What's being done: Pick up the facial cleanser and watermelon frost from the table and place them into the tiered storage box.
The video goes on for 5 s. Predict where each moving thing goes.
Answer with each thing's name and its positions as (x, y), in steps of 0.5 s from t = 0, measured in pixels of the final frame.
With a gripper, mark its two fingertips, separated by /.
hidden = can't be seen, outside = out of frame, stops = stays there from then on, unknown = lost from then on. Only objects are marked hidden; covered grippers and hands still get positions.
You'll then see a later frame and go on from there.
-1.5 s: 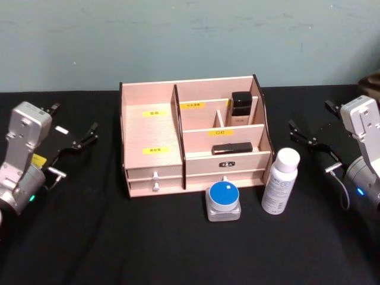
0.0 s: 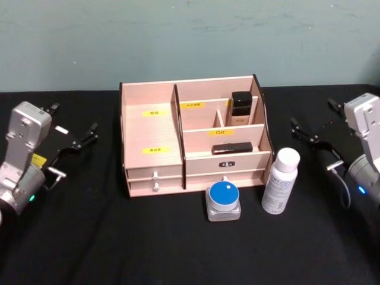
robot's right gripper: (296, 121)/(330, 102) (309, 105)/(347, 84) (306, 147)/(343, 119) (293, 187)/(325, 157) (288, 196)/(318, 169) (277, 189)/(307, 164) (267, 186)/(296, 161) (266, 185)/(294, 161) (268, 182)/(290, 163) (271, 180)/(288, 165) (272, 178)/(289, 164)

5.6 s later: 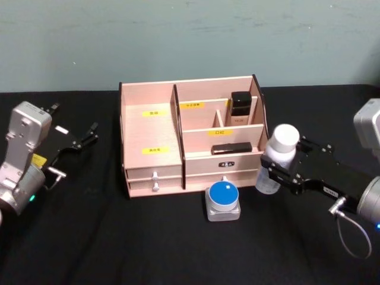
white bottle: (277, 159) (250, 133) (229, 109) (219, 95) (211, 92) (206, 93) (205, 97) (208, 105) (208, 109) (202, 107) (203, 107)
robot's right gripper: (266, 159)/(285, 142) (238, 133)/(257, 115) (218, 108)/(237, 91) (207, 93)/(226, 77) (199, 89)/(218, 74) (193, 91)/(212, 76) (193, 96)/(211, 82) (197, 105)/(215, 92) (197, 110)/(214, 96) (195, 111)/(216, 94) (196, 104)/(226, 81)

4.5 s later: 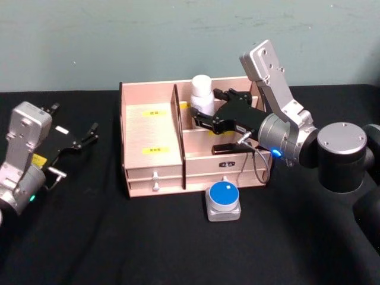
robot's right gripper: (195, 111)/(216, 94) (196, 104)/(226, 81) (210, 127)/(240, 98) (230, 188)/(260, 160) (230, 214)/(260, 187) (223, 213)/(254, 188) (216, 209)/(246, 185) (212, 208)/(242, 184) (211, 210)/(240, 186) (211, 209)/(239, 186) (214, 206)/(235, 189)

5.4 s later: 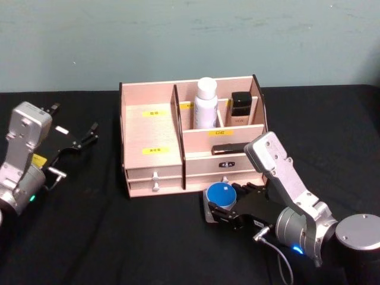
clear jar with blue lid: (221, 203) (217, 201) (198, 182) (172, 161) (159, 144) (160, 135) (158, 133) (158, 133) (157, 136) stops
robot's right gripper: (214, 206)/(235, 189) (211, 203)/(231, 185) (191, 185)/(211, 164) (161, 163)/(182, 142) (152, 147)/(173, 128) (153, 137)/(174, 120) (151, 135)/(172, 118) (151, 135)/(172, 118) (148, 138)/(175, 116) (149, 132)/(179, 106) (181, 111)/(215, 82)

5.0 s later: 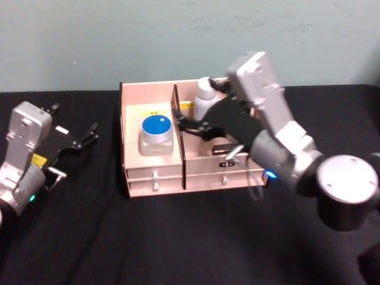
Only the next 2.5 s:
robot's right gripper: (181, 111)/(215, 82) (245, 98)/(283, 72) (285, 98)/(324, 79) (293, 111)/(330, 95) (293, 110)/(331, 93) unknown

